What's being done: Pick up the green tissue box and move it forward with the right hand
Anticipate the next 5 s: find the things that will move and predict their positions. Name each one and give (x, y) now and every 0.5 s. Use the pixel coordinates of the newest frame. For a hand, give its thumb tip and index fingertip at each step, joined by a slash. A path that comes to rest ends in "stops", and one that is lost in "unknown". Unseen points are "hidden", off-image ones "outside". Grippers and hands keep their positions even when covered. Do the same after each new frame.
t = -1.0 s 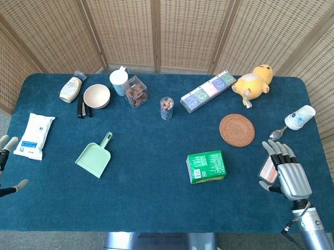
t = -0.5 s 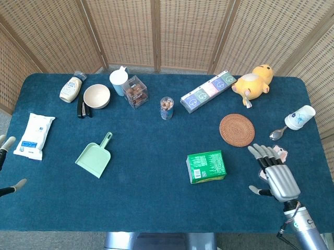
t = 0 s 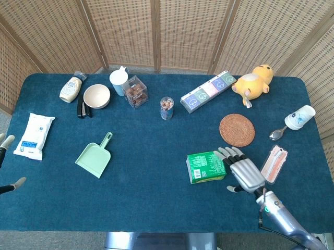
green tissue box: (206, 167) (207, 168) (203, 175) (200, 180) (199, 166) (199, 162) (199, 163) (199, 170) (199, 166) (200, 154) (199, 150)
right robot hand: (228, 187)/(214, 152) (217, 180)/(205, 155) (213, 186)/(202, 162) (208, 187)/(200, 165) (210, 174)/(203, 142) (208, 177)/(200, 142) (204, 174)/(199, 152) (203, 176)/(197, 159) (205, 168)/(201, 145) (214, 157)/(213, 124) (231, 163)/(233, 128)

